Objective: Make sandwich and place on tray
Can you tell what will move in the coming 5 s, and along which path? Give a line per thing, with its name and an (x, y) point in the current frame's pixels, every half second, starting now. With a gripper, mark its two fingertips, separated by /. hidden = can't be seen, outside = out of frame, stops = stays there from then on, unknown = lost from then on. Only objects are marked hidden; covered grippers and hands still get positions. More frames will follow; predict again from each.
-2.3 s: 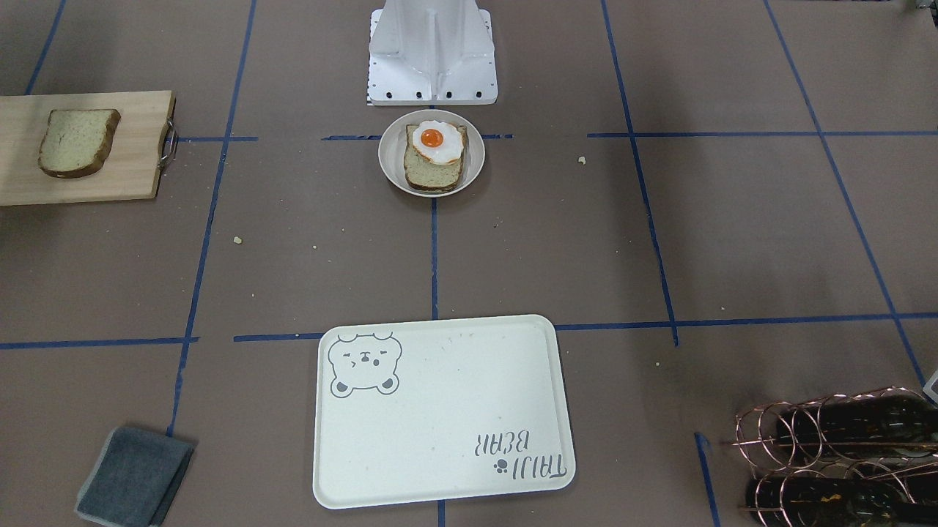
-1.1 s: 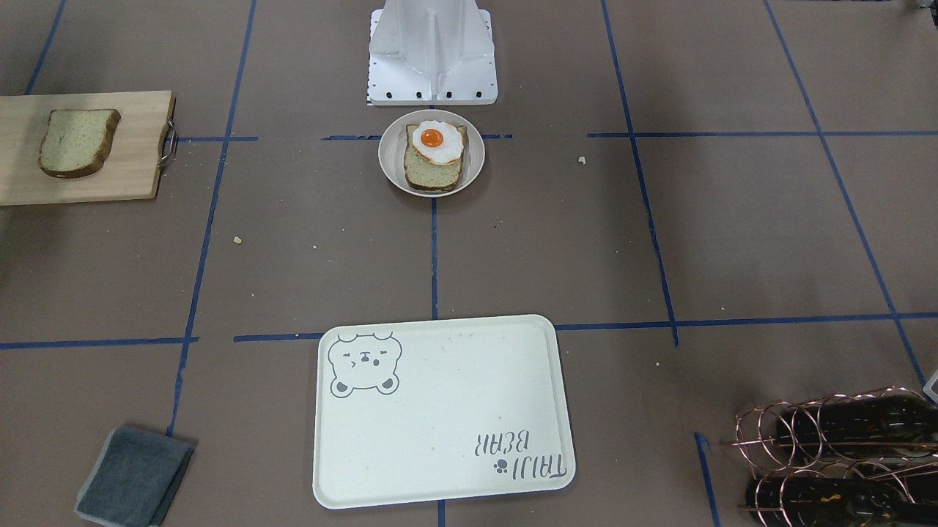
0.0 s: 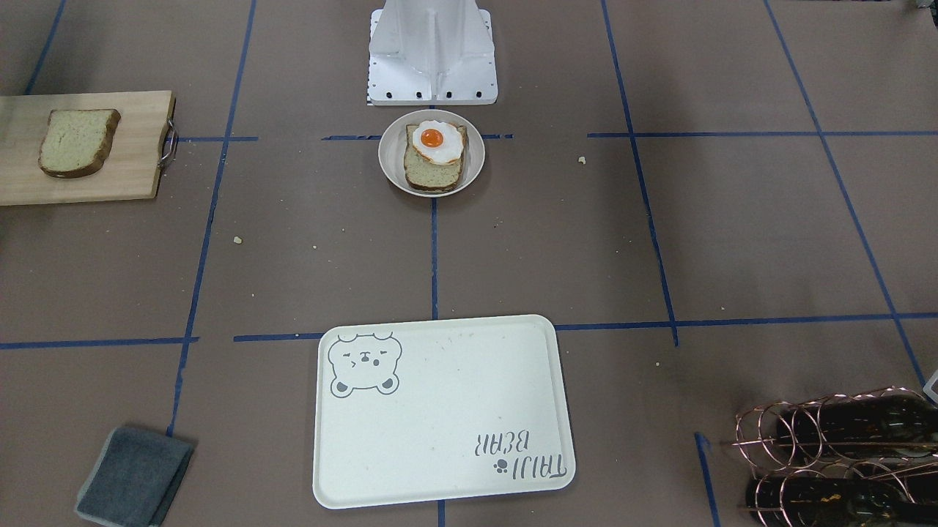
plain bread slice: (78, 142) (78, 142) (78, 142) (78, 142) (86, 139) (96, 135) (160, 133) (260, 133) (374, 129) (437, 132) (443, 139)
robot's right gripper: outside (27, 130)/outside (60, 140)/(28, 151) (68, 142)/(39, 151) (59, 148)/(46, 151) (65, 142)/(59, 144) (109, 132)/(106, 133) (226, 136)/(224, 138) (373, 132)/(371, 133) (418, 135)/(416, 136) (421, 139)/(410, 143)

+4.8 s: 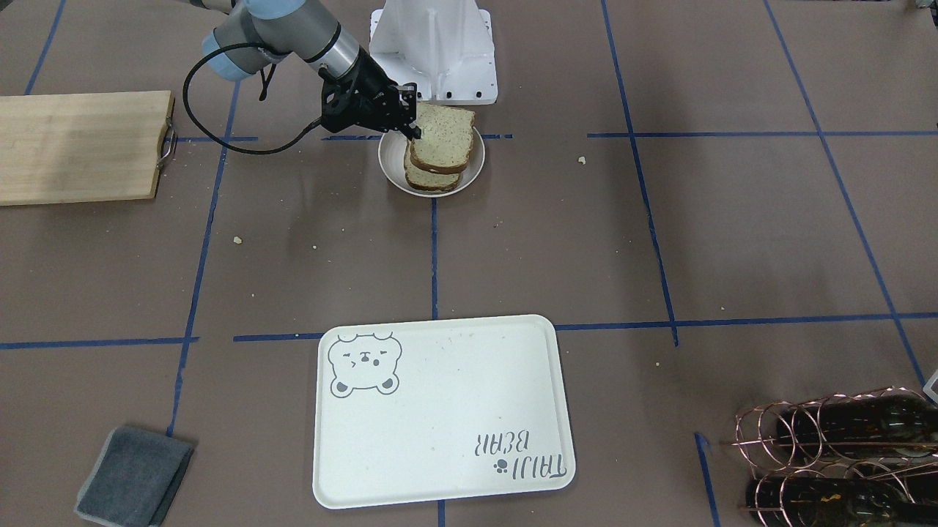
robot's left gripper: outside outside outside outside outside/(902, 144) (811, 174)/(756, 140) (677, 162)/(630, 138) (572, 158)/(533, 146) (518, 156)/(490, 150) (503, 160)/(478, 155) (492, 157)/(473, 153)
robot's right gripper: (419, 138)/(416, 139) (416, 139)/(384, 150) (347, 160)/(297, 169) (188, 198)/(127, 208) outside outside outside stops

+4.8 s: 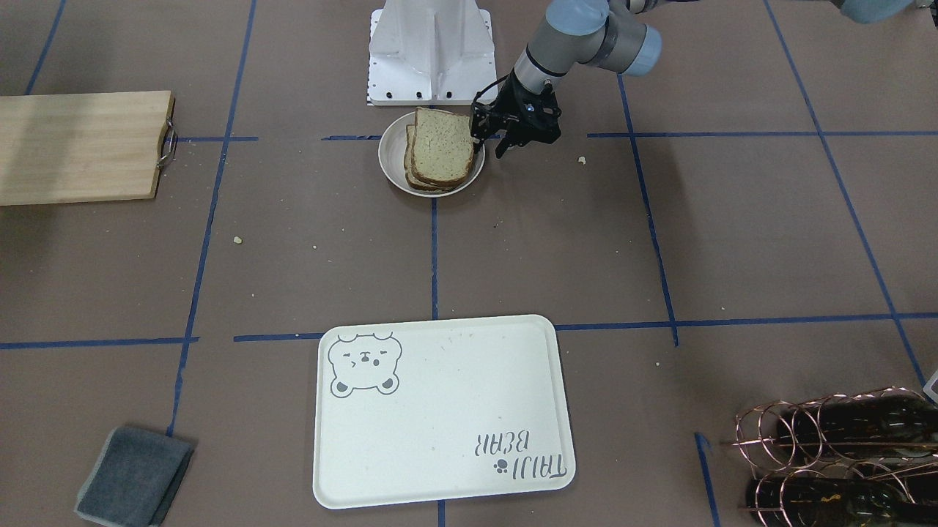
plain bread slice: (444, 146) (440, 161) (437, 176) (433, 190) (436, 272) (441, 362) (443, 400) (444, 406) stops
round white plate: (431, 152) (427, 167) (422, 181) (418, 196) (425, 277) (432, 367) (436, 402) stops
bread slice with egg topping: (434, 157) (430, 171) (426, 186) (423, 200) (429, 281) (437, 370) (440, 405) stops
robot's left gripper: (495, 157)/(474, 152) (485, 157)/(476, 155) (476, 149)/(474, 148) (475, 188)/(474, 188) (490, 307)/(488, 307) (497, 385)/(495, 385) (523, 400)/(495, 396) (634, 371)/(575, 357) (830, 281)/(762, 259) outside outside

